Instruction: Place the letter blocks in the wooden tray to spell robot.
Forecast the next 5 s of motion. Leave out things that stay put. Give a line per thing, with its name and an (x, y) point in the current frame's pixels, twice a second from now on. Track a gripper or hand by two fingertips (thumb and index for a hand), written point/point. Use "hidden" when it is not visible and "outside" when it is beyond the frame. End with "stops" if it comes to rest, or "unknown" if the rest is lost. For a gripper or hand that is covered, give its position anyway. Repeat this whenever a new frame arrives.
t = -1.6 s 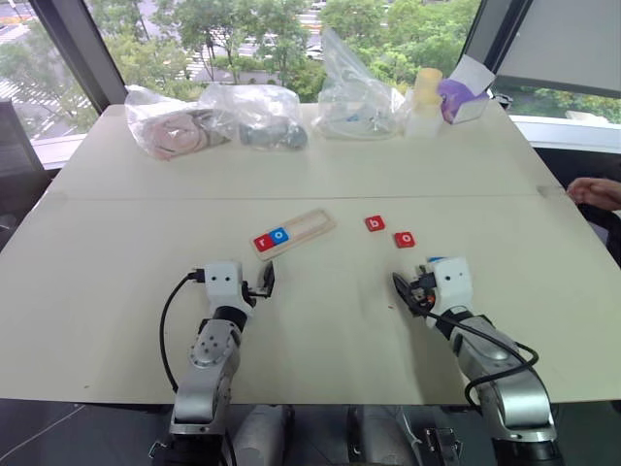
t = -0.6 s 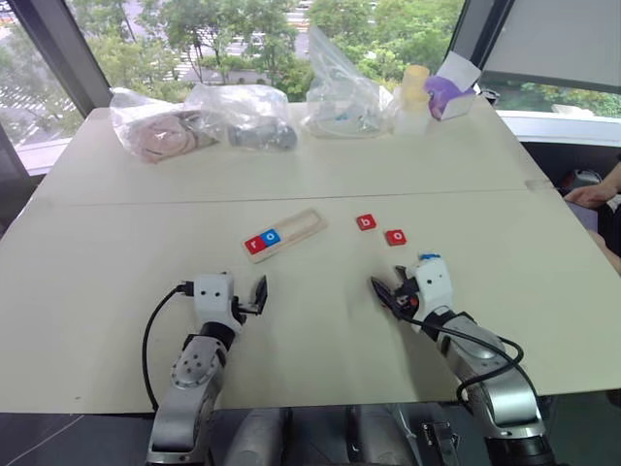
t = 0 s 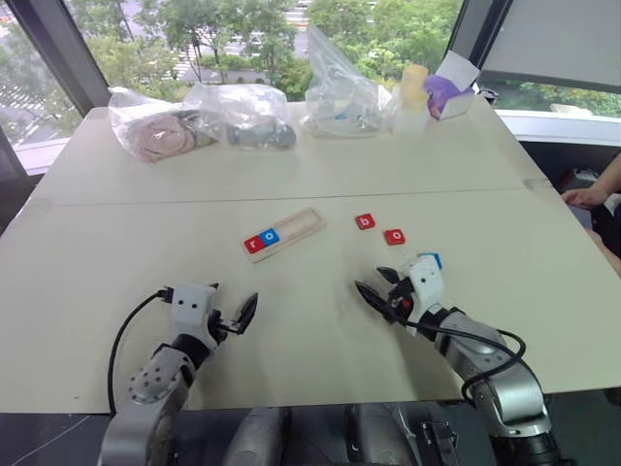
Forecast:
wooden tray: (283, 235) (283, 234) (282, 233) (283, 232) (288, 237) (293, 246) (302, 270) (312, 295) (310, 300) (305, 301) (300, 302)
red letter r block: (253, 245) (253, 243) (253, 242) (253, 241) (258, 244) (263, 251) (269, 272) (275, 294) (273, 299) (268, 300) (263, 301)
blue letter o block: (269, 237) (268, 236) (268, 235) (269, 233) (276, 237) (284, 245) (293, 268) (301, 291) (299, 297) (294, 297) (288, 298)
red letter b block: (365, 221) (364, 220) (364, 219) (364, 218) (364, 218) (364, 218) (364, 218) (364, 218) (360, 219) (353, 221) (345, 222)
left gripper: (217, 283)/(257, 293) (229, 264)/(259, 281) (242, 245)/(261, 270) (252, 227)/(264, 257) (255, 233)/(266, 262) (260, 240)/(268, 270) (268, 257)/(272, 293) (276, 274)/(276, 317) (268, 274)/(270, 317) (252, 267)/(260, 310) (236, 260)/(250, 303)
right gripper: (376, 268)/(355, 281) (367, 260)/(348, 278) (357, 252)/(340, 275) (349, 246)/(335, 274) (350, 245)/(336, 273) (351, 244)/(337, 271) (352, 242)/(338, 270) (353, 240)/(338, 268) (353, 234)/(338, 259) (352, 224)/(336, 245) (351, 214)/(335, 230)
human hand: (572, 204)/(562, 198) (572, 202)/(562, 197) (572, 201)/(562, 195) (573, 202)/(563, 195) (573, 202)/(562, 196) (573, 203)/(562, 196) (572, 202)/(560, 195) (570, 201)/(559, 194) (564, 198)/(554, 192) (555, 193)/(545, 188) (546, 188)/(537, 183)

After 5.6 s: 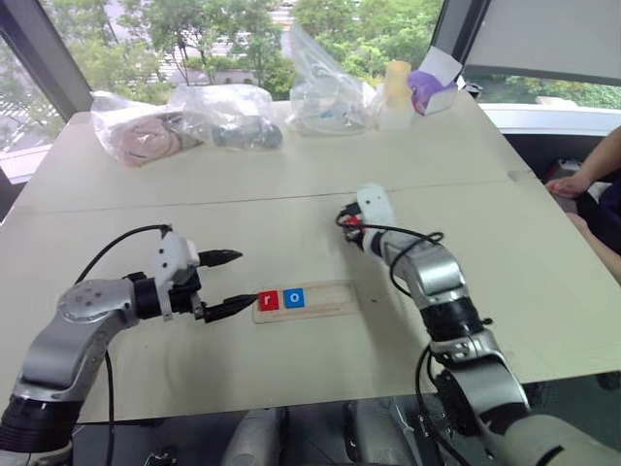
red letter b block: (353, 222) (398, 275) (408, 292) (409, 293) (410, 294) (391, 294) (342, 295) (319, 296) stops
left gripper: (243, 254)/(259, 296) (258, 247)/(275, 289) (267, 244)/(283, 286) (265, 250)/(280, 293) (264, 254)/(277, 299) (262, 258)/(274, 304) (258, 264)/(272, 311) (257, 267)/(271, 314) (257, 266)/(271, 313) (256, 265)/(271, 312) (259, 262)/(274, 308)
right gripper: (356, 215)/(345, 230) (404, 267)/(389, 279) (413, 285)/(399, 296) (413, 280)/(400, 300) (411, 277)/(407, 308) (390, 281)/(390, 306) (344, 283)/(342, 307) (322, 284)/(321, 309) (320, 284)/(318, 308) (318, 281)/(316, 312) (343, 256)/(337, 290)

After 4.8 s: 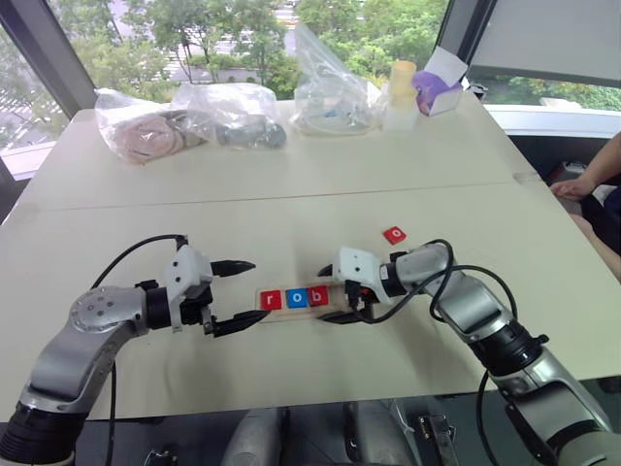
red letter o block: (395, 235) (392, 234) (395, 248) (402, 271) (409, 294) (412, 300) (412, 301) (398, 296) (343, 292) stops
left gripper: (256, 265)/(271, 312) (263, 258)/(278, 304) (266, 257)/(279, 303) (267, 258)/(281, 302) (268, 258)/(282, 302) (270, 258)/(284, 302) (272, 256)/(287, 301) (268, 263)/(280, 310) stops
right gripper: (317, 275)/(316, 317) (383, 227)/(367, 248) (401, 235)/(380, 250) (409, 258)/(382, 271) (416, 281)/(385, 292) (416, 282)/(394, 307) (411, 282)/(415, 325) (400, 285)/(398, 308) (345, 281)/(343, 304) (343, 281)/(341, 304) (343, 275)/(342, 302)

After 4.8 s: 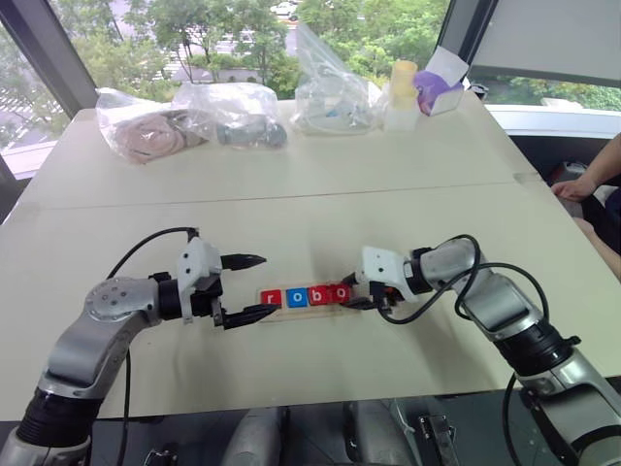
red letter b block: (318, 295) (318, 295) (318, 295) (312, 296) stops
red letter o block: (339, 293) (339, 293) (339, 293) (331, 294) (325, 295) stops
blue letter t block: hidden hidden hidden hidden (422, 257) (422, 257) (423, 256) (410, 282) (401, 300) stops
left gripper: (267, 259)/(278, 306) (269, 258)/(281, 304) (270, 257)/(284, 303) (270, 258)/(283, 304) (269, 259)/(282, 305) (271, 256)/(284, 303) (274, 254)/(289, 299) stops
right gripper: (341, 282)/(340, 305) (348, 266)/(345, 297) (355, 251)/(350, 289) (346, 252)/(342, 293) (372, 226)/(359, 265) (417, 225)/(392, 250) (431, 243)/(409, 258) (415, 274)/(400, 286) (415, 280)/(397, 306) (410, 279)/(405, 323) (401, 286)/(400, 315)

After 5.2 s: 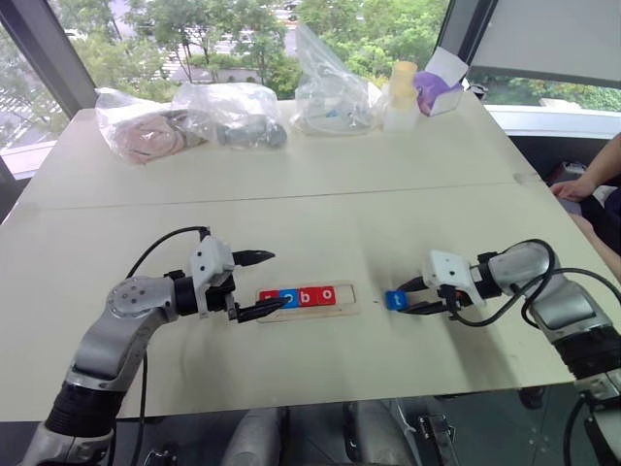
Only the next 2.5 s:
blue letter t block: (396, 300) (355, 289) (348, 293) (345, 292) stops
right gripper: (397, 289)/(398, 312) (357, 279)/(356, 301) (350, 282)/(350, 304) (343, 271)/(347, 315) (349, 227)/(343, 265) (343, 242)/(340, 282)

